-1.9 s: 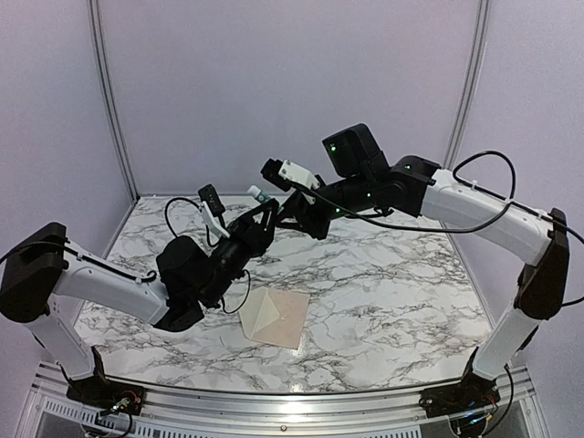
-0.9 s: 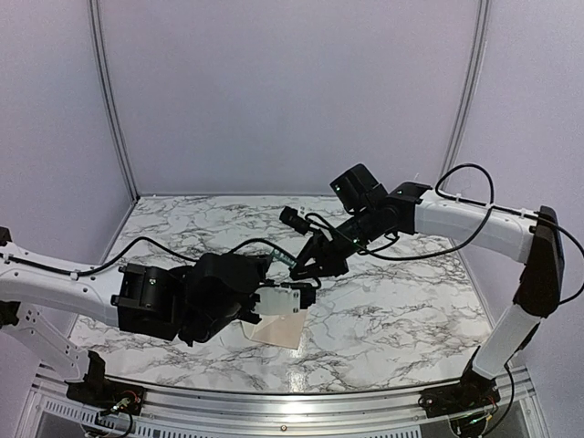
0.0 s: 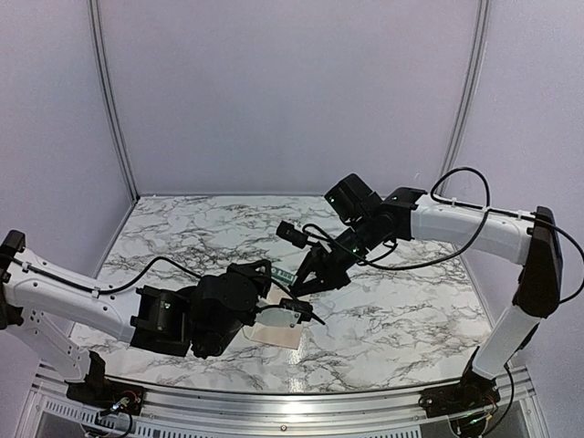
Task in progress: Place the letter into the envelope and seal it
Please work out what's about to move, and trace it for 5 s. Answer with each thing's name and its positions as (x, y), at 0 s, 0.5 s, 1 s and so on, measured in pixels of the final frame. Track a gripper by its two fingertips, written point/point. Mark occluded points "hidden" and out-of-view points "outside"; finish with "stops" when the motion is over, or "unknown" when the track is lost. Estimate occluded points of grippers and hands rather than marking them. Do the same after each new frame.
green and white glue stick: (279, 274) (281, 273) (298, 292) (307, 293) (310, 293) (311, 292) (307, 286) (302, 280) (297, 274) (293, 283) (290, 295)
robot's left gripper: (267, 264)/(266, 271) (268, 266)/(269, 274) (289, 296)/(293, 303) (297, 302)/(301, 308) (299, 302)/(302, 308) (299, 301)/(303, 307) (299, 299)/(304, 308) (225, 260)/(240, 265) (260, 259)/(260, 259) (273, 280)/(274, 280) (274, 290)/(274, 290)
robot's right gripper: (292, 294)/(291, 291) (312, 260)/(311, 246) (344, 265)/(338, 240) (327, 301)/(316, 276) (321, 305)/(312, 284) (316, 305)/(309, 289) (310, 299)/(308, 293) (306, 271)/(306, 266) (297, 279)/(297, 275) (293, 286)/(293, 282) (289, 303)/(288, 299)

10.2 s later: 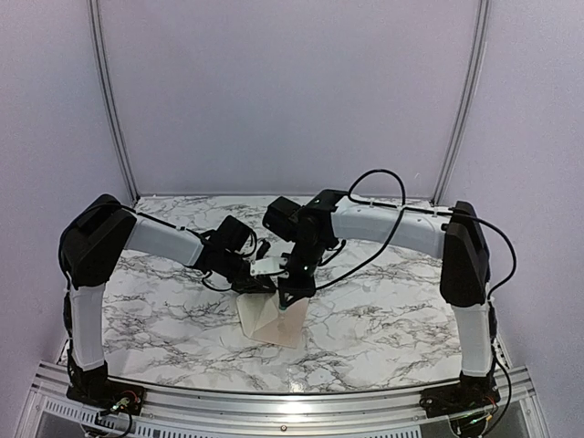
green and white glue stick: (286, 297) (309, 254) (333, 210) (334, 205) (334, 205) (335, 205) (335, 205) (329, 215) (319, 244) hidden (318, 247)
robot's left gripper: (273, 290)/(273, 290) (273, 273)/(279, 272) (279, 200)/(296, 201) (304, 210)/(321, 216) (322, 216)/(331, 220) (325, 216)/(332, 220) (327, 215)/(331, 217) (322, 217)/(325, 219) (305, 252)/(308, 251) (309, 259)/(312, 258) (303, 257)/(312, 255)
robot's right gripper: (285, 303)/(285, 299) (311, 244)/(312, 240) (338, 201)/(340, 198) (332, 209)/(332, 207) (335, 207)/(334, 206) (335, 208)/(334, 206) (336, 210)/(334, 209) (342, 197)/(340, 187) (349, 254)/(350, 230) (330, 261)/(329, 239) (328, 258)/(328, 252)

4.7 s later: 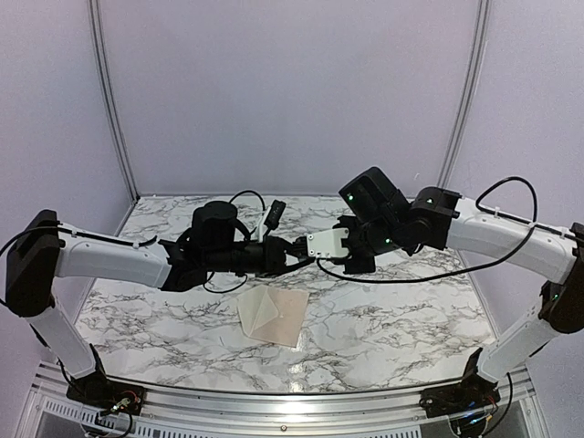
green and white glue stick: hidden (317, 244) (311, 226) (307, 223) (294, 232) hidden (215, 286) (222, 291) (246, 296) (266, 305) (273, 312)
robot's left gripper: (309, 260)/(312, 259) (289, 239)/(305, 243) (296, 228)/(312, 235) (311, 221)/(321, 226) (308, 223)/(311, 225) (235, 236)/(240, 235) (212, 280)/(217, 278) (223, 293)/(228, 291) (248, 298)/(253, 297) (269, 311)/(273, 310) (276, 314)/(281, 314)
robot's right gripper: (329, 258)/(328, 249) (324, 243)/(325, 238) (317, 236)/(318, 233) (313, 242)/(313, 239) (314, 251)/(313, 241) (310, 285)/(310, 283) (301, 308)/(301, 307) (299, 316)/(300, 315) stops

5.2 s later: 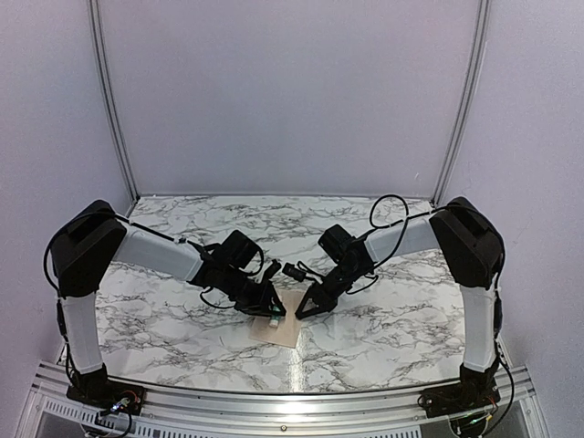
green and white glue stick: (276, 313) (277, 314) (279, 315) (278, 317) (279, 309) (276, 301) (269, 320) (276, 317) (282, 298) (289, 263) (280, 204)
robot's left gripper: (279, 315)/(283, 314) (280, 317)/(285, 317) (283, 318)/(287, 317) (281, 320)/(285, 319) (283, 317)/(287, 316) (280, 302)/(283, 302) (273, 324)/(277, 323) (280, 321)/(284, 320) (283, 319)/(287, 319) (291, 275)/(295, 275) (287, 200)/(291, 200)
robot's right gripper: (298, 316)/(298, 316) (298, 316)/(298, 316) (298, 316)/(299, 315) (299, 316)/(299, 315) (299, 316)/(299, 315) (301, 314)/(301, 313) (301, 313)/(301, 313) (301, 313)/(301, 313) (301, 313)/(301, 313) (314, 254)/(315, 251) (342, 190)/(352, 167)

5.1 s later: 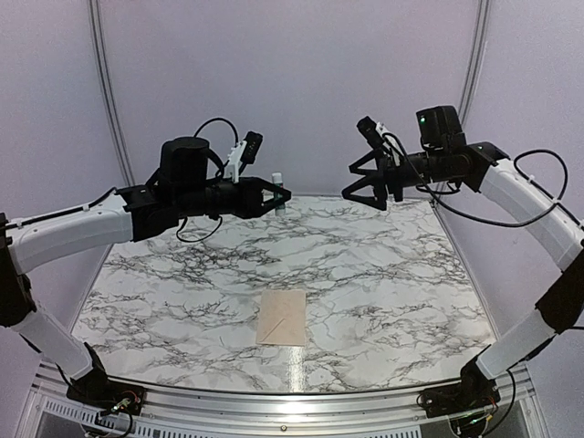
green and white glue stick: (278, 194) (290, 179) (295, 175) (294, 175) (296, 178) (293, 179) (290, 181) (290, 181) (301, 180) (310, 183) (312, 183)
robot's left gripper: (285, 196)/(289, 196) (300, 177)/(302, 179) (304, 174)/(306, 175) (303, 174)/(305, 175) (304, 177)/(306, 179) (303, 181)/(305, 182) (301, 184)/(303, 185) (293, 176)/(298, 176) (304, 176)/(308, 177) (318, 179)/(320, 181) (320, 180)/(322, 182)
robot's right gripper: (344, 194)/(351, 171) (316, 228)/(309, 213) (298, 216)/(290, 207) (296, 210)/(289, 203) (295, 208)/(289, 203) (292, 210)/(288, 207) (290, 213)/(288, 211) (288, 199)/(290, 197) (331, 187)/(334, 179) (321, 214)/(314, 205) (312, 217)/(309, 213)

